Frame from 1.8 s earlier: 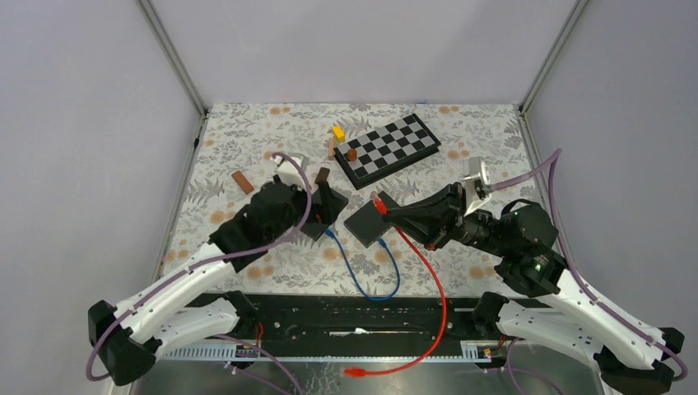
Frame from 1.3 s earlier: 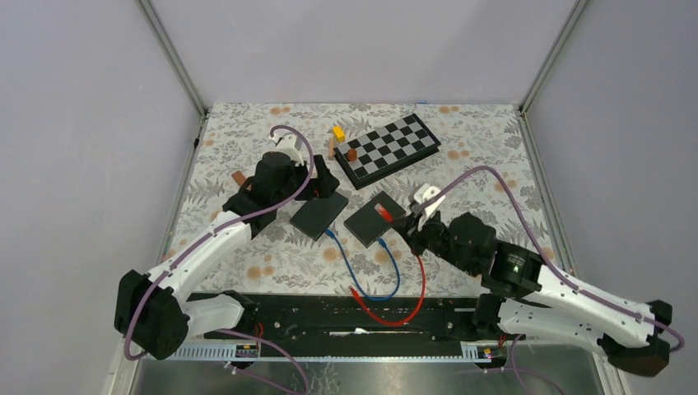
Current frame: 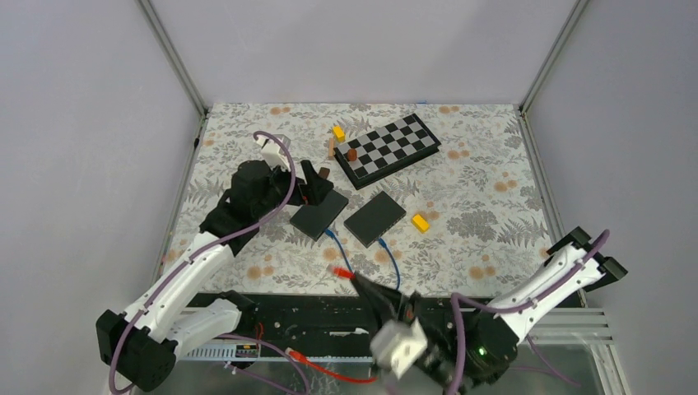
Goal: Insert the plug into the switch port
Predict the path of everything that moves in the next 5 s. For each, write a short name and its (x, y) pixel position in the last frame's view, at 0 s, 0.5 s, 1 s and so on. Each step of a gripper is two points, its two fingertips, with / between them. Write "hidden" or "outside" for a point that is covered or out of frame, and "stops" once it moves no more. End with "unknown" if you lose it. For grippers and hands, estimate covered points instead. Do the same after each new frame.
red ethernet cable: (356, 344) (375, 295) (380, 283) stops
robot's left gripper: (305, 181)/(332, 183) (320, 169)/(345, 168) (328, 169)/(350, 167) (347, 190)/(367, 190) (357, 197)/(375, 199) (366, 201)/(383, 204) (372, 203)/(386, 207) (376, 206)/(387, 210) stops
robot's right gripper: (350, 273)/(350, 273) (393, 213)/(393, 213) (392, 237)/(392, 237) (403, 242)/(403, 242) (403, 248)/(403, 248) stops

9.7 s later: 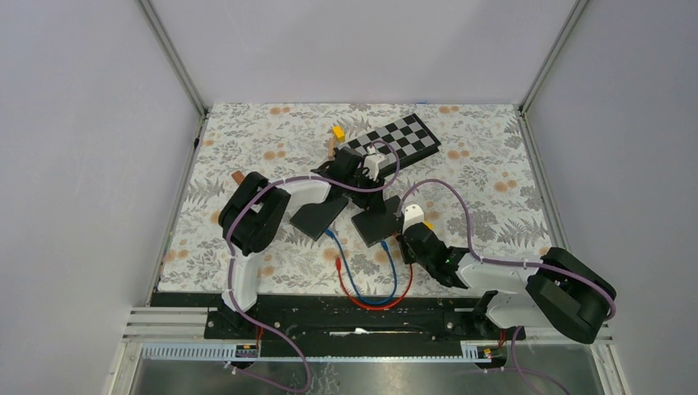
robot's left gripper: (380, 207)/(386, 211) (380, 205)/(386, 209) (381, 205)/(386, 209) (381, 205)/(386, 209) (381, 203)/(386, 206) (381, 202)/(386, 205) (382, 202)/(387, 205) (382, 201)/(386, 204) (382, 201)/(386, 204) (379, 205)/(385, 207) (353, 201)/(367, 203)
robot's right gripper: (402, 243)/(402, 243) (402, 240)/(402, 240) (402, 241)/(402, 241) (402, 241)/(402, 241) (397, 241)/(397, 241) (400, 238)/(400, 238) (403, 238)/(403, 238) (403, 236)/(403, 236) (401, 237)/(401, 237) (391, 232)/(399, 230) (386, 236)/(394, 232)

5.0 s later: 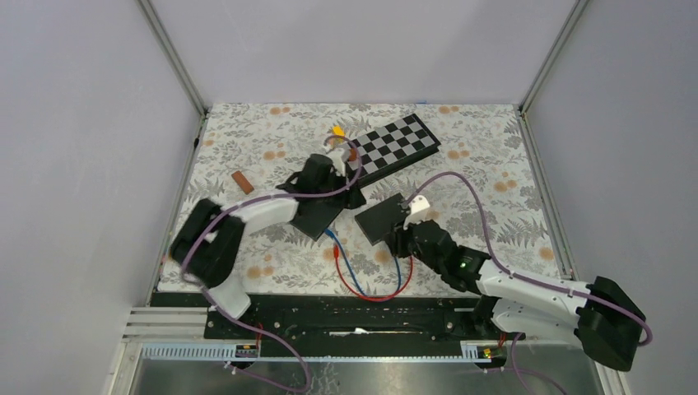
robot's left gripper: (350, 198)/(365, 200) (297, 212)/(318, 205) (289, 226)/(310, 219) (288, 226)/(309, 220) (285, 224)/(307, 218) (290, 216)/(309, 214) (289, 218)/(308, 215) (289, 218)/(309, 215) (288, 218)/(308, 215) (291, 213)/(308, 214) (319, 214)/(328, 224)
robot's right gripper: (383, 236)/(392, 233) (335, 255)/(343, 253) (330, 260)/(338, 260) (332, 260)/(333, 259) (346, 263)/(346, 263) (333, 257)/(340, 254) (329, 259)/(340, 257) (330, 259)/(341, 256) (338, 255)/(338, 255) (346, 255)/(346, 255) (360, 245)/(360, 245)

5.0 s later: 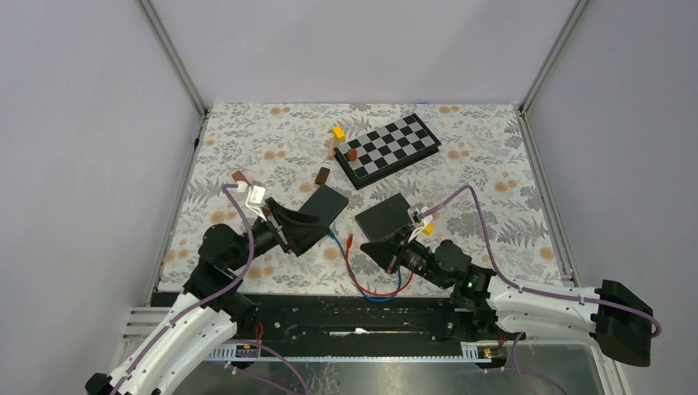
red ethernet cable: (383, 268) (383, 268) (383, 268) (383, 268) (388, 270) (398, 272) stops
robot's left gripper: (321, 217)/(330, 226) (313, 215)/(327, 220) (306, 220)/(322, 222) (304, 220)/(321, 223) (305, 220)/(322, 223) (308, 217)/(324, 220) (330, 217)/(338, 222) (356, 234)/(362, 242) (364, 238)/(369, 246) (373, 244)/(376, 248) (376, 244)/(376, 244)
robot's right gripper: (361, 245)/(361, 245) (355, 242)/(363, 241) (341, 244)/(356, 244) (348, 245)/(360, 244) (348, 248)/(350, 248) (365, 248)/(365, 248) (371, 247)/(371, 247) (370, 250)/(370, 250) (373, 249)/(373, 249) (371, 252)/(371, 252) (370, 257)/(375, 248)

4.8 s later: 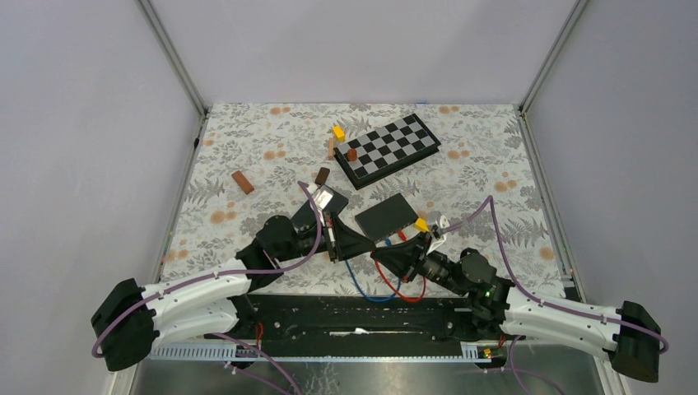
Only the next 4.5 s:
red ethernet cable: (401, 272) (401, 272) (400, 270) (405, 254) (402, 244) (400, 245) (399, 250) (410, 248) (407, 257) (393, 267)
robot's left gripper: (376, 244)/(376, 244) (372, 246)/(372, 246) (371, 241)/(373, 252) (309, 187)/(334, 188) (283, 191)/(313, 185) (287, 189)/(316, 187) (293, 188)/(321, 190) (296, 188)/(324, 193) (281, 189)/(309, 198) (289, 202)/(314, 215)
robot's right gripper: (372, 252)/(372, 252) (369, 268)/(372, 257) (367, 267)/(367, 267) (378, 222)/(378, 222) (372, 208)/(372, 208) (371, 208)/(371, 208) (368, 215)/(368, 215) (379, 215)/(379, 215) (375, 243)/(375, 243) (360, 282)/(360, 282)

